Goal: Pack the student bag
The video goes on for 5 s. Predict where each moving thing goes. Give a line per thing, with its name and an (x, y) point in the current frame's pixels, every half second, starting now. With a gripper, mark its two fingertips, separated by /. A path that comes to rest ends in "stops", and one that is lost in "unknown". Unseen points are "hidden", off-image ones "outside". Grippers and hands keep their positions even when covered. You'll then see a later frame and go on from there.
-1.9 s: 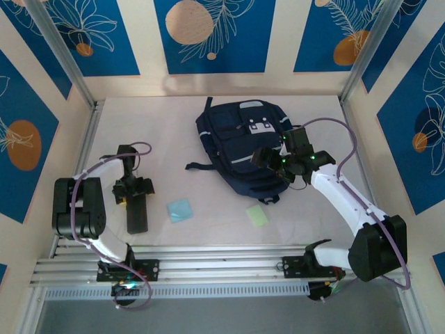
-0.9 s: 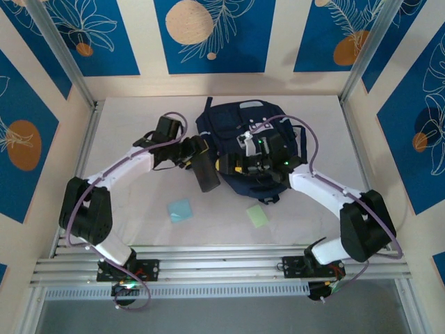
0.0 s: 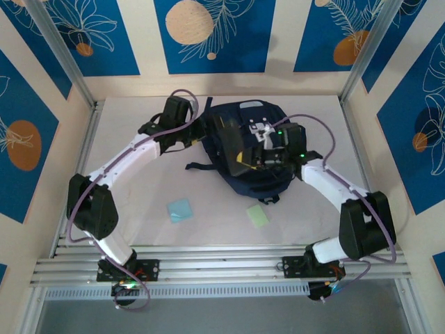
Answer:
black pencil case: (234, 151) (303, 145) (313, 148) (319, 151) (297, 151) (257, 150) (246, 146) (245, 146) hidden hidden hidden
robot's left gripper: (202, 137)/(221, 127) (235, 145)/(253, 152) (251, 158)/(264, 173) (257, 162)/(257, 162) (256, 133)/(256, 133) (261, 130)/(261, 130) (262, 127)/(262, 127) (258, 129)/(264, 127) (209, 134)/(219, 129) (210, 144)/(220, 138) (219, 136)/(219, 136)
robot's right gripper: (238, 160)/(241, 161) (300, 152)/(302, 157) (313, 157)/(315, 162) (314, 156)/(316, 162) (302, 161)/(304, 167) (257, 152)/(259, 157) (247, 145)/(252, 153) (276, 157)/(287, 169) (276, 172)/(287, 185) (268, 170)/(279, 182) (267, 170)/(278, 182)

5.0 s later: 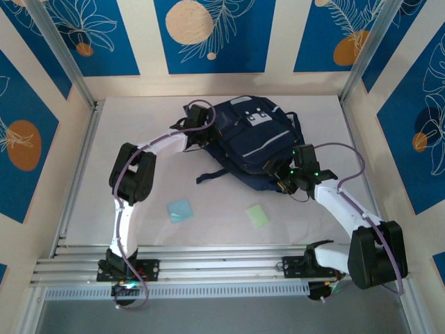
navy blue backpack: (251, 143) (242, 142) (241, 143) (241, 145) stops
robot's left gripper: (219, 136)/(219, 136) (210, 145)/(210, 145) (213, 143)/(213, 143) (212, 143)/(212, 142) (212, 142)/(213, 142) (211, 140)/(212, 140) (211, 140)/(211, 140) (210, 140)/(210, 140) (209, 140)/(209, 140) (209, 140)/(209, 140) (213, 139)/(213, 139)
robot's right gripper: (267, 170)/(278, 182) (268, 154)/(280, 163) (245, 159)/(260, 164) (219, 160)/(236, 162) (221, 161)/(238, 160) (236, 159)/(253, 159) (218, 157)/(236, 154) (227, 162)/(245, 160) (231, 163)/(249, 163) (222, 159)/(241, 158) (236, 161)/(247, 161)

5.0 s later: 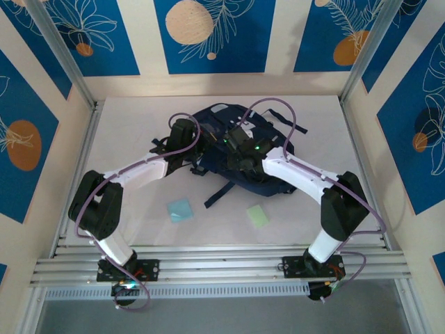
navy blue backpack: (243, 148) (243, 149) (242, 149) (240, 145) (238, 143) (236, 142) (234, 140) (232, 138) (234, 138) (235, 140) (235, 135)
robot's left gripper: (213, 139)/(213, 139) (211, 140)/(211, 139) (211, 140)/(211, 140) (209, 143)/(209, 143) (207, 142)/(207, 142) (204, 139)/(204, 139) (202, 123)/(209, 117) (195, 151)/(204, 143) (215, 152)/(215, 152) (212, 151)/(212, 151) (193, 135)/(201, 128)
robot's right gripper: (236, 161)/(247, 161) (231, 168)/(248, 170) (225, 170)/(234, 172) (230, 168)/(234, 170) (232, 170)/(232, 170) (263, 178)/(263, 178) (236, 178)/(237, 178) (217, 166)/(217, 166) (223, 172)/(223, 172) (272, 166)/(273, 166) (245, 169)/(245, 169)

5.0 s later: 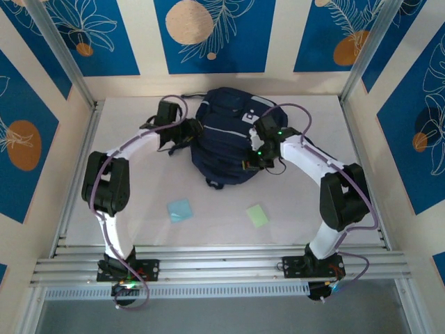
robot's left gripper: (193, 135)/(201, 129) (178, 160)/(191, 150) (194, 160)/(194, 160) (193, 158)/(193, 158) (194, 155)/(194, 155) (192, 153)/(192, 153) (184, 152)/(190, 148) (177, 150)/(190, 145) (207, 167)/(222, 165) (206, 168)/(219, 167) (210, 168)/(210, 168)
robot's right gripper: (246, 169)/(246, 169) (216, 162)/(216, 162) (219, 171)/(219, 171) (263, 160)/(264, 160) (275, 158)/(275, 158) (272, 158)/(273, 158) (263, 142)/(272, 145) (245, 144)/(254, 147) (245, 150)/(245, 150) (239, 149)/(239, 149) (243, 148)/(243, 149)

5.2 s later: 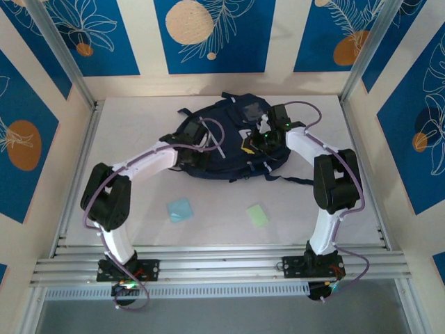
robot's left gripper: (201, 162)/(201, 162) (212, 161)/(212, 161) (242, 159)/(242, 159) (248, 160)/(248, 160) (245, 166)/(245, 166) (205, 157)/(205, 157) (208, 158)/(209, 158) (196, 153)/(197, 153) (193, 137)/(193, 137) (162, 130)/(173, 134) (178, 140)/(200, 142)
robot's right gripper: (244, 148)/(244, 148) (252, 141)/(252, 141) (255, 128)/(263, 135) (252, 154)/(262, 166) (251, 159)/(251, 159) (254, 155)/(255, 156) (265, 145)/(267, 145) (260, 143)/(261, 143) (257, 137)/(258, 137) (263, 138)/(268, 138) (252, 156)/(272, 159)

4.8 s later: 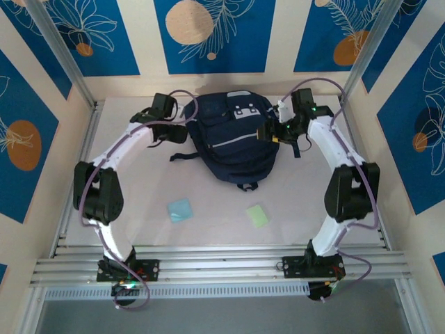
green sticky note pad: (257, 216) (257, 216) (257, 216) (257, 216) (265, 205) (285, 181) (292, 171) (277, 155) (259, 143) (252, 142) hidden
robot's left gripper: (170, 132)/(183, 135) (190, 149)/(211, 144) (200, 151)/(217, 141) (201, 151)/(218, 141) (210, 138)/(229, 142) (228, 143)/(242, 155) (236, 146)/(236, 146) (241, 139)/(241, 139) (244, 133)/(244, 133) (241, 130)/(241, 130) (212, 145)/(228, 144)
robot's right gripper: (258, 138)/(272, 140) (241, 199)/(265, 196) (249, 221)/(272, 216) (250, 222)/(263, 219) (260, 206)/(271, 207) (286, 174)/(294, 180) (287, 170)/(294, 175) (272, 156)/(278, 162) (253, 140)/(259, 148) (246, 136)/(257, 149) (252, 156)/(270, 168)

